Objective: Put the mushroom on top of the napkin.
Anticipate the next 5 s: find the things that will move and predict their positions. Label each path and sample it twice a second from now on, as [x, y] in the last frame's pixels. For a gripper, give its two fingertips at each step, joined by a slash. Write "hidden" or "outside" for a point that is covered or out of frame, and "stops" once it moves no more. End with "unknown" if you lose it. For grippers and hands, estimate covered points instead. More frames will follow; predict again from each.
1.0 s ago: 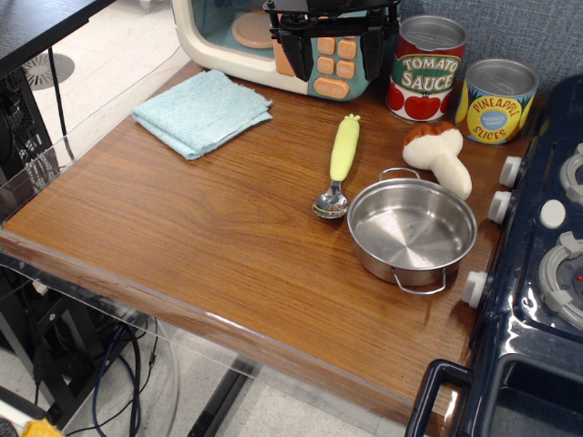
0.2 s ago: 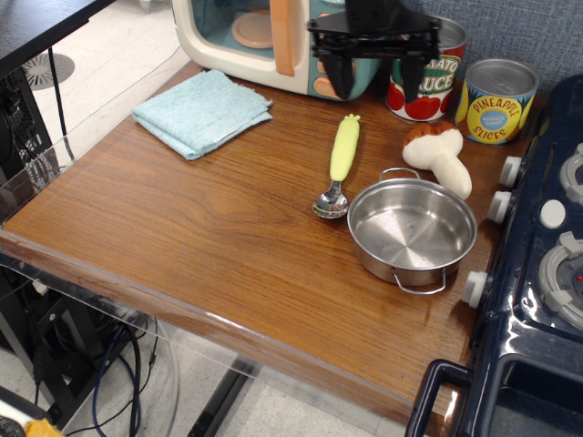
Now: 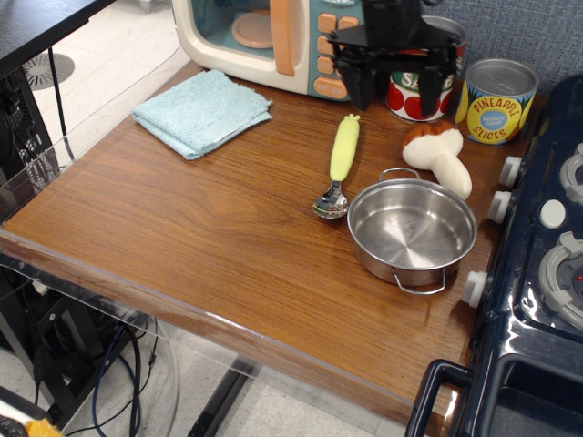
white and brown toy mushroom: [438, 158] [438, 158] [442, 162] [442, 163] [443, 162] [438, 112] [354, 55] [255, 57] [205, 85] [209, 97] [215, 104]
black robot gripper: [361, 110]/[428, 115] [384, 130]/[446, 140] [404, 150]/[454, 162] [408, 151]/[451, 163] [410, 147]/[450, 159] [402, 91]/[444, 104] [315, 35]/[359, 47] [215, 45]/[258, 51] [170, 78]/[208, 80] [175, 86]/[220, 88] [180, 83]/[238, 85]

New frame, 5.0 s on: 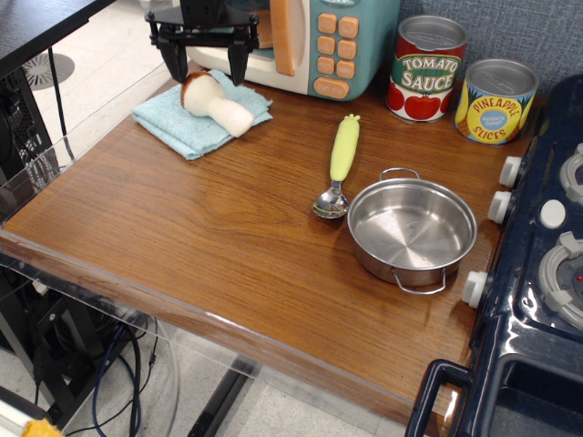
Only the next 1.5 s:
black robot gripper: [180, 83]/[238, 85] [182, 60]/[241, 64] [183, 41]/[244, 44] [184, 33]/[245, 36]

